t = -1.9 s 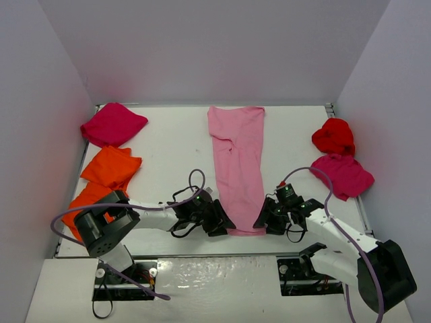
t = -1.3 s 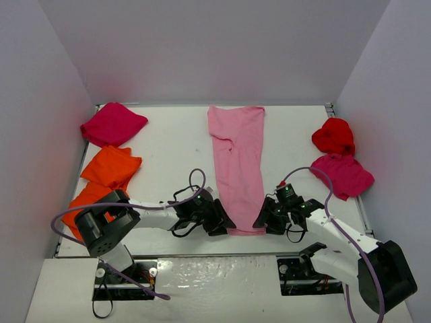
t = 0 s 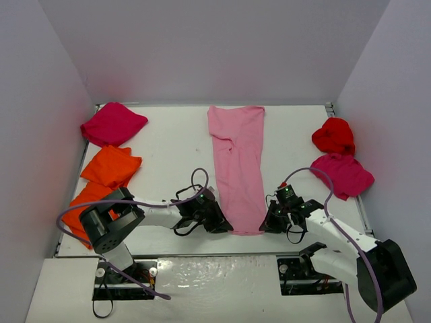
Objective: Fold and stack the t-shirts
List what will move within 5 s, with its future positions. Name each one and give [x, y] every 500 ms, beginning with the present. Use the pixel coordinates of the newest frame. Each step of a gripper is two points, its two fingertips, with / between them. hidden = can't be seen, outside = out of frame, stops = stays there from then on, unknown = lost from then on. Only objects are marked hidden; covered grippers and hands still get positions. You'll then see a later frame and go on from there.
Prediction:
light pink t-shirt: [238, 167] [238, 168] [237, 172] [235, 168] [235, 163] [235, 162] [235, 159] [235, 155] stops
robot's left gripper: [231, 230]/[233, 229] [230, 231]/[231, 230] [225, 231]/[227, 230] [221, 220]/[223, 219] [223, 204]/[225, 204] [221, 193]/[223, 192] [223, 170]/[225, 169] [224, 161]/[226, 160] [224, 160]/[225, 159] [224, 154]/[226, 153] [224, 152]/[226, 151]
robot's right gripper: [259, 229]/[262, 230] [261, 230]/[263, 231] [261, 233]/[263, 234] [261, 215]/[263, 216] [263, 199]/[265, 200] [259, 186]/[262, 187] [259, 169]/[261, 169] [255, 154]/[257, 155] [251, 152]/[253, 152] [251, 144]/[253, 144] [251, 144]/[253, 145]

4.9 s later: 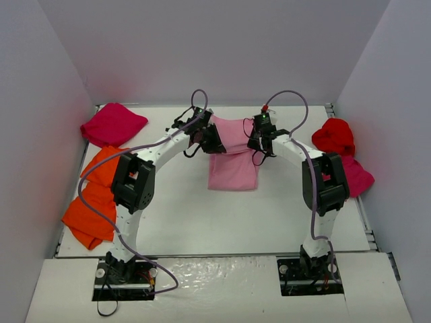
light pink t-shirt: [235, 153] [235, 152] [235, 152] [235, 152] [235, 152] [235, 152] [235, 152] [233, 154] [232, 156] [230, 157] [226, 175]
robot's left gripper: [224, 152]/[225, 152] [215, 152]/[226, 149] [211, 156]/[224, 152] [195, 177]/[210, 172] [201, 186]/[215, 183] [202, 184]/[216, 181] [208, 182]/[221, 177] [212, 185]/[214, 185] [209, 187]/[211, 186] [208, 188]/[209, 187] [199, 207]/[201, 207]
robot's right gripper: [251, 145]/[253, 145] [252, 138]/[269, 144] [255, 143]/[264, 146] [249, 171]/[265, 176] [249, 180]/[265, 185] [244, 174]/[257, 178] [243, 179]/[256, 183] [246, 185]/[257, 188] [245, 183]/[256, 186] [245, 185]/[247, 186] [242, 203]/[244, 204]

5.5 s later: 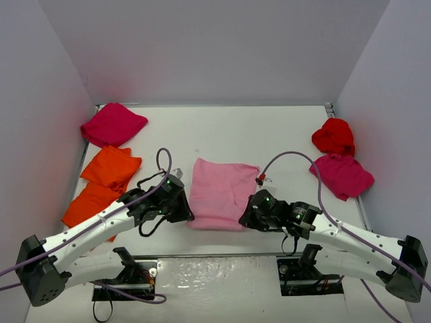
light pink t-shirt: [221, 195] [217, 196] [215, 195] [221, 188] [225, 182] [224, 175] stops
robot's left gripper: [191, 216]/[193, 216] [181, 211]/[183, 210] [190, 185]/[193, 185] [195, 174]/[197, 173] [201, 173]/[203, 173] [202, 162]/[204, 162] [206, 163]/[208, 163] [196, 170]/[208, 169] [188, 163]/[207, 160] [188, 175]/[189, 174] [179, 176]/[181, 175]
robot's right gripper: [240, 221]/[242, 221] [235, 212]/[238, 212] [239, 195]/[242, 195] [245, 182]/[248, 183] [251, 174]/[253, 175] [250, 163]/[252, 163] [250, 156]/[253, 156] [249, 150]/[262, 151] [249, 154]/[251, 154] [238, 174]/[240, 174] [231, 167]/[233, 167]

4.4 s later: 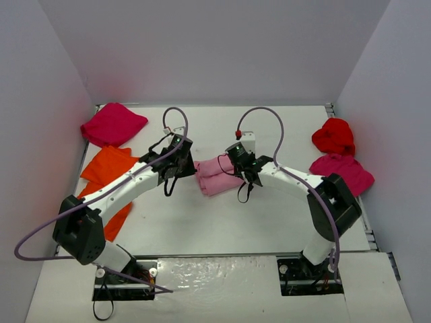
light pink t-shirt: [226, 172] [225, 172] [222, 171] [225, 169] [218, 181] [200, 211] [193, 224] stops
robot's left gripper: [192, 170]/[193, 169] [180, 174]/[182, 173] [179, 180]/[180, 179] [178, 184]/[180, 183] [181, 185]/[182, 185] [181, 186]/[182, 186] [177, 186]/[179, 186] [177, 189]/[179, 188] [176, 192]/[179, 191] stops
robot's right gripper: [241, 169]/[243, 169] [232, 169]/[234, 169] [224, 156]/[226, 156] [229, 146]/[231, 146] [240, 166]/[242, 166] [200, 222]/[204, 221] [204, 204]/[219, 202] [214, 199]/[229, 196] [207, 204]/[220, 200] [203, 205]/[215, 201] [216, 199]/[227, 198]

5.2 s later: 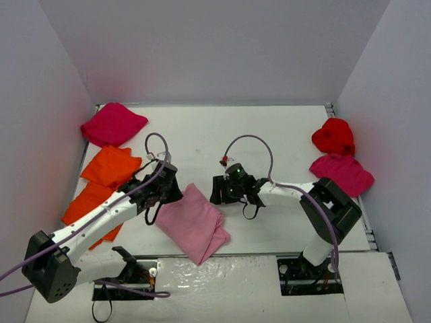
light pink t-shirt: [193, 223] [193, 224] [193, 225] [196, 225] [195, 228] [196, 228] [197, 228] [200, 229] stops
robot's left gripper: [178, 194]/[181, 194] [179, 195]/[181, 194] [179, 196]/[181, 195] [180, 196]/[183, 196] [184, 197]/[186, 196] [185, 197]/[188, 196] [187, 197]/[190, 197] [191, 197]/[193, 196] stops
robot's right gripper: [211, 200]/[222, 199] [206, 200]/[215, 199] [202, 201]/[207, 200] [210, 204]/[212, 204] [210, 207]/[211, 206] [206, 201]/[208, 200] [207, 205]/[209, 204] [208, 212]/[210, 212] [214, 227]/[216, 227] [215, 227]/[217, 227] [219, 231]/[221, 231]

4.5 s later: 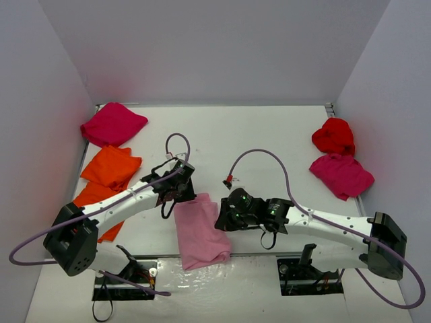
light pink t-shirt: [201, 231] [200, 232] [200, 233] [199, 233] [189, 233] [175, 238] [181, 237] [185, 237] [189, 237] [193, 237] [193, 237]
robot's left gripper: [191, 196]/[193, 195] [192, 195]/[194, 195] [184, 188]/[187, 188] [125, 175]/[128, 173] [114, 187]/[116, 185] [105, 191]/[108, 189] [106, 189]/[110, 187] [117, 184]/[121, 182] [121, 183]/[125, 181] stops
robot's right gripper: [215, 227]/[217, 227] [219, 231]/[221, 231] [206, 224]/[208, 223] [183, 218]/[185, 217] [151, 223]/[153, 222] [127, 235]/[129, 234] [149, 241]/[151, 240] [174, 232]/[176, 231] [191, 227]/[193, 226] [203, 222]/[206, 221] [207, 225]/[209, 224]

